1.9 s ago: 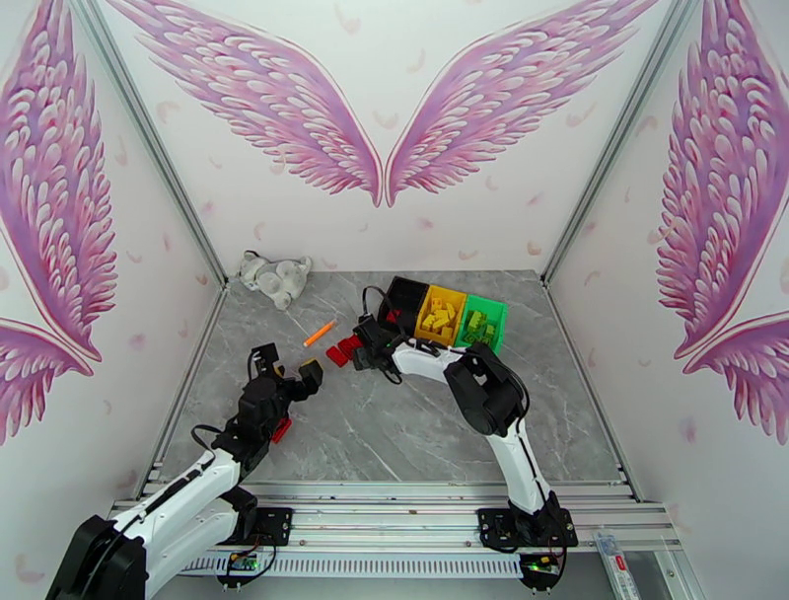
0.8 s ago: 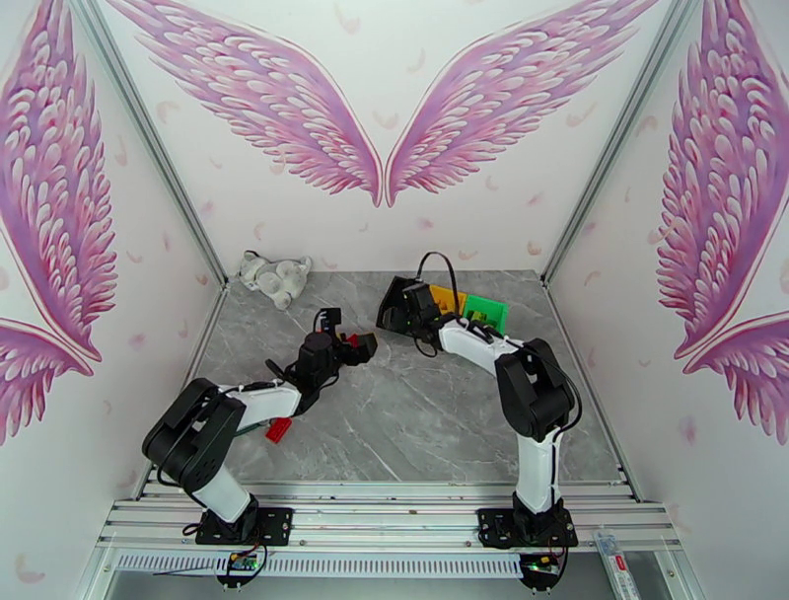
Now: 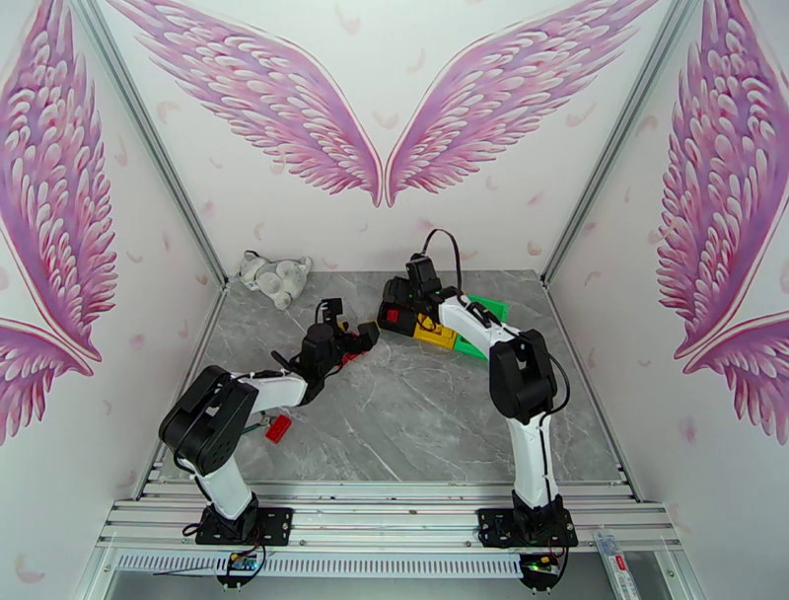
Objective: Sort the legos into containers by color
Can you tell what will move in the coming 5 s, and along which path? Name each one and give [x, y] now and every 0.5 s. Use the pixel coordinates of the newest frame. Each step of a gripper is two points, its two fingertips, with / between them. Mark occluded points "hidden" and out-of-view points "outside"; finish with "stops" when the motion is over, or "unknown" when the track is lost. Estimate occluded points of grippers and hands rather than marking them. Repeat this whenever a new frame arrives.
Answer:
red lego brick: [279, 428] [279, 428] [279, 428] [279, 428] [279, 428] [279, 429] [279, 429] [280, 430] [335, 392] [382, 329] hidden
left gripper: [343, 326]/[366, 326] [319, 335]/[342, 333] [286, 348]/[311, 343] [260, 363]/[286, 351] [233, 375]/[261, 361] [211, 384]/[239, 368] [210, 385]/[238, 369] [210, 386]/[238, 370] [260, 366]/[286, 355] [314, 338]/[337, 335] [328, 327]/[352, 325]
right gripper: [391, 298]/[407, 294] [363, 330]/[379, 322] [333, 362]/[348, 349] [314, 424]/[329, 406] [290, 451]/[303, 430] [274, 447]/[285, 427] [273, 443]/[284, 426] [272, 438]/[284, 425] [328, 401]/[340, 388] [375, 336]/[389, 328] [390, 310]/[405, 305]

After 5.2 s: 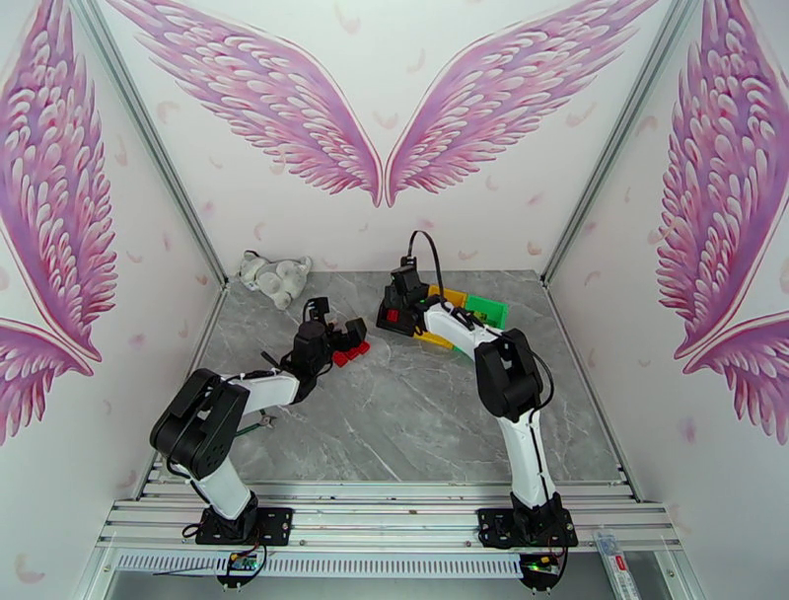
red lego brick: [337, 356] [337, 356] [337, 356] [337, 356] [337, 356] [336, 355] [344, 346] [369, 329] [385, 319] hidden hidden
left gripper: [330, 325]/[354, 322] [313, 333]/[337, 328] [295, 341]/[321, 335] [277, 349]/[304, 341] [267, 358]/[294, 349] [263, 361]/[290, 353] [274, 356]/[302, 348] [304, 339]/[329, 334] [329, 325]/[352, 322] [336, 321]/[359, 318] [321, 326]/[345, 322]
right gripper: [393, 304]/[408, 300] [373, 326]/[388, 319] [352, 349]/[368, 339] [332, 372]/[348, 358] [327, 368]/[343, 353] [328, 362]/[343, 349] [341, 353]/[353, 343] [366, 337]/[378, 328] [386, 315]/[399, 308] [390, 301]/[405, 297] [379, 315]/[396, 309]

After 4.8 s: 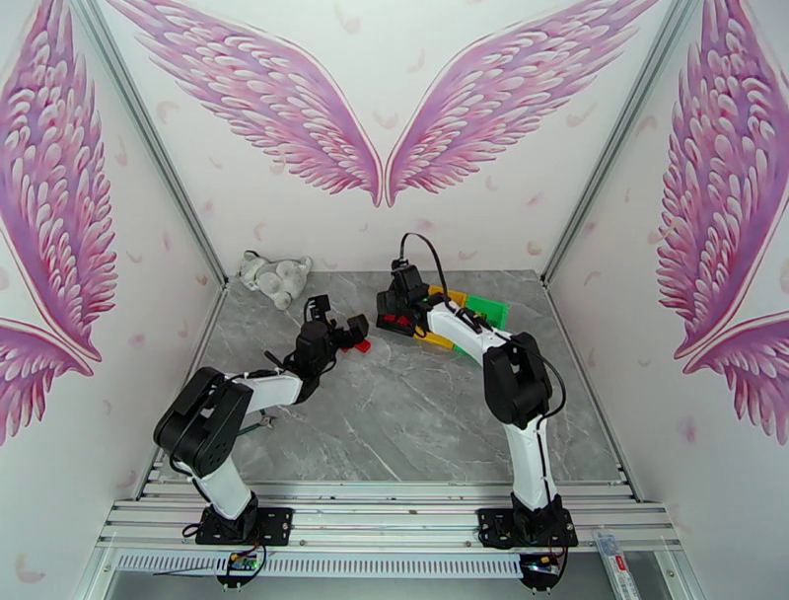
red lego brick: [360, 343] hidden hidden [360, 343] hidden hidden hidden [403, 310] stops
left gripper: [332, 322]/[355, 319] [306, 333]/[330, 326] [280, 344]/[305, 334] [271, 346]/[298, 334] [271, 346]/[297, 334] [285, 341]/[310, 334] [313, 331]/[337, 328] [334, 322]/[357, 320] [317, 328]/[340, 323] [299, 334]/[323, 327] [281, 340]/[305, 331]
right gripper: [385, 307]/[402, 302] [370, 326]/[386, 319] [356, 344]/[370, 335] [352, 348]/[366, 339] [351, 353]/[363, 345] [358, 355]/[369, 348] [379, 330]/[390, 324] [392, 301]/[409, 296] [368, 313]/[385, 308] [344, 325]/[361, 320] [329, 338]/[348, 333]

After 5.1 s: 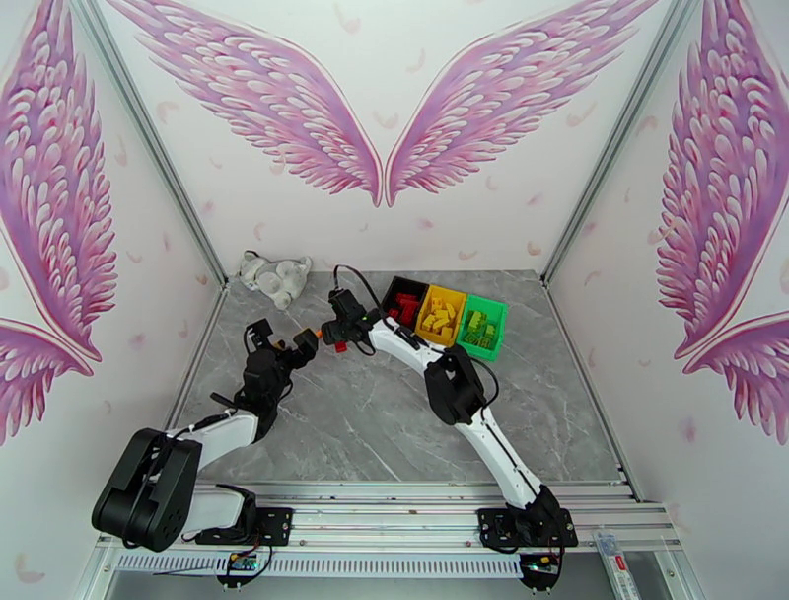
red lego brick: [339, 341] [339, 341] hidden hidden hidden [398, 306] stops
left gripper: [277, 342]/[302, 332] [275, 345]/[301, 335] [290, 340]/[315, 333] [308, 334]/[333, 328] [327, 327]/[350, 324] [327, 326]/[355, 326] [272, 317]/[311, 313] [228, 321]/[278, 314] [230, 349]/[279, 340] [235, 357]/[280, 351] [230, 355]/[274, 346]
right gripper: [328, 341]/[346, 336] [332, 344]/[346, 339] [348, 333]/[362, 328] [368, 319]/[381, 314] [387, 305]/[401, 300] [391, 304]/[408, 301] [414, 302]/[440, 301] [448, 330]/[486, 329] [465, 343]/[513, 342] [473, 348]/[520, 350] [470, 349]/[517, 351]

